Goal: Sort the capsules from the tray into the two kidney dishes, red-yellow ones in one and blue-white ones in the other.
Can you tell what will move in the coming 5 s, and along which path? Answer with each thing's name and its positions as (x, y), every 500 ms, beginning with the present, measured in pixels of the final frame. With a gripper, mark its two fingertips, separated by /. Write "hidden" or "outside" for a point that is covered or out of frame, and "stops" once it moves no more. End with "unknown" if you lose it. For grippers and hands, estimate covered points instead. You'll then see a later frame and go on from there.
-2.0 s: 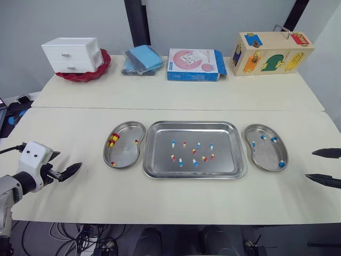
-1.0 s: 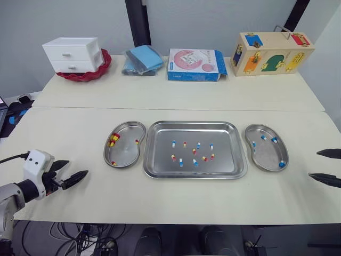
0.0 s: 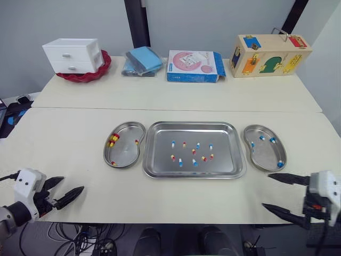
red-yellow capsule: (173, 158) (176, 157) (176, 157) (176, 157) (176, 157) (176, 157) (176, 156) (145, 142) (124, 142) (128, 148) (137, 154)
left gripper: (65, 177)/(84, 187) (83, 174)/(102, 187) (133, 147)/(148, 168) (167, 142)/(173, 156) (173, 148)/(177, 161) (175, 150)/(178, 160) (177, 152)/(179, 159) (145, 139)/(148, 144) (124, 140)/(128, 144) (104, 150)/(115, 156) (84, 161)/(104, 171)
right gripper: (267, 175)/(262, 203) (238, 168)/(230, 195) (236, 172)/(229, 199) (236, 175)/(228, 201) (236, 177)/(227, 203) (237, 178)/(227, 203) (237, 178)/(227, 204) (233, 172)/(224, 199) (223, 168)/(215, 196) (237, 168)/(227, 195) (258, 170)/(245, 194)

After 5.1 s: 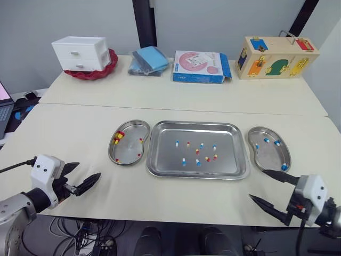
blue-white capsule: (177, 144) (177, 144) (177, 144) (177, 144) (177, 144) hidden hidden hidden hidden (211, 145) (254, 145)
left gripper: (80, 163)/(101, 173) (100, 170)/(119, 183) (120, 176)/(137, 193) (134, 166)/(150, 183) (136, 163)/(153, 181) (137, 162)/(154, 180) (137, 161)/(154, 179) (136, 162)/(153, 180) (135, 165)/(149, 184) (144, 161)/(155, 183) (150, 157)/(161, 182)
right gripper: (262, 171)/(249, 194) (279, 178)/(268, 202) (297, 186)/(287, 210) (226, 170)/(217, 200) (192, 145)/(181, 163) (183, 142)/(176, 157) (174, 140)/(171, 150) (169, 139)/(167, 146) (167, 139)/(165, 143) (203, 142)/(202, 145) (255, 143)/(253, 146)

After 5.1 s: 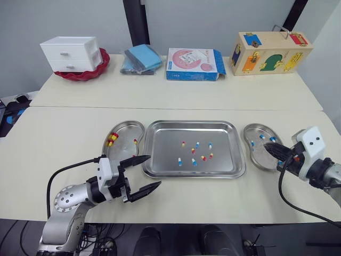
blue-white capsule: (265, 146) (259, 148) (256, 151) (257, 152) (258, 152) (257, 151) (257, 152) (258, 152) hidden hidden hidden
blue-white capsule: (180, 162) (180, 162) (181, 162) (182, 162) (182, 162) (182, 162) (182, 162) (183, 160) (186, 157) (189, 154) (202, 152)
left gripper: (151, 156)/(161, 181) (149, 156)/(160, 180) (141, 162)/(154, 184) (117, 188)/(132, 207) (128, 184)/(140, 207) (145, 169)/(156, 193) (147, 167)/(159, 191) (148, 165)/(160, 188) (150, 165)/(161, 189) (152, 164)/(162, 190) (153, 164)/(163, 190)
right gripper: (265, 143)/(264, 146) (272, 141)/(263, 147) (275, 148)/(261, 159) (263, 184)/(256, 204) (265, 179)/(254, 204) (242, 172)/(232, 196) (203, 156)/(193, 175) (185, 148)/(177, 161) (188, 148)/(182, 158) (190, 149)/(187, 155) (205, 148)/(202, 152)

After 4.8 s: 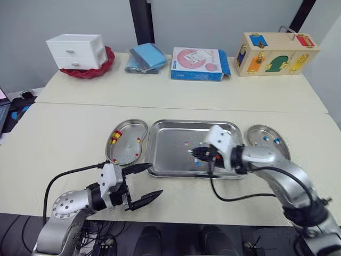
blue-white capsule: (191, 152) (218, 152) (246, 152) (262, 152) stops
left gripper: (153, 164)/(163, 190) (154, 163)/(163, 189) (155, 162)/(163, 189) (147, 164)/(157, 190) (127, 171)/(140, 194) (107, 179)/(123, 197) (95, 183)/(112, 199) (100, 174)/(117, 193) (152, 135)/(164, 157) (167, 135)/(177, 153) (183, 135)/(191, 150)
right gripper: (192, 149)/(190, 153) (225, 146)/(220, 150) (259, 144)/(249, 146) (279, 145)/(265, 149) (277, 153)/(263, 163) (276, 161)/(261, 176) (272, 173)/(257, 192) (255, 174)/(242, 196) (242, 174)/(227, 194) (242, 177)/(226, 197) (241, 180)/(225, 200)

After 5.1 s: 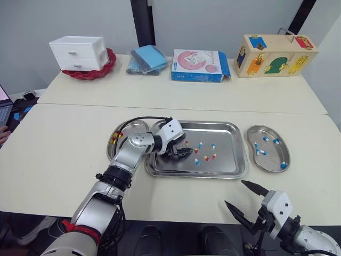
red-yellow capsule: (187, 144) (187, 144) (163, 131) (127, 139) (116, 139) (114, 138) (117, 140) (118, 140) (118, 141) (117, 142) (121, 141)
left gripper: (186, 135)/(193, 149) (189, 140)/(191, 145) (164, 128)/(166, 131) (127, 136)/(130, 139) (116, 135)/(128, 141) (115, 133)/(132, 142) (119, 136)/(134, 144) (121, 135)/(136, 147) (121, 136)/(137, 151) (119, 137)/(135, 149) (110, 140)/(127, 153)
right gripper: (241, 181)/(224, 201) (241, 181)/(225, 201) (239, 175)/(223, 196) (219, 168)/(207, 194) (212, 167)/(202, 195) (213, 167)/(202, 195) (214, 169)/(203, 195) (214, 170)/(203, 196) (214, 170)/(203, 196) (214, 170)/(203, 196) (218, 170)/(207, 196)

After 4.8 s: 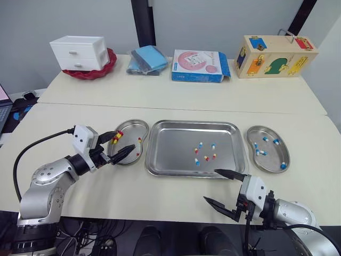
red-yellow capsule: (116, 138) (130, 147) stops
blue-white capsule: (197, 162) (196, 162) (197, 162) (197, 162) (196, 162) (196, 162) (196, 162) (196, 162) (199, 160) (228, 155) (271, 150)
left gripper: (118, 132)/(135, 145) (97, 151)/(115, 166) (84, 175)/(102, 191) (87, 184)/(105, 200) (118, 177)/(131, 200) (137, 173)/(148, 199) (139, 171)/(151, 196) (142, 169)/(154, 194) (145, 169)/(157, 196) (152, 169)/(160, 200) (158, 164)/(166, 196)
right gripper: (214, 170)/(203, 196) (224, 170)/(213, 195) (267, 177)/(257, 202) (275, 180)/(265, 205) (252, 173)/(241, 197) (232, 167)/(222, 189) (218, 164)/(211, 179) (204, 160)/(200, 169) (199, 157)/(197, 161) (229, 153)/(228, 157) (272, 148)/(270, 151)

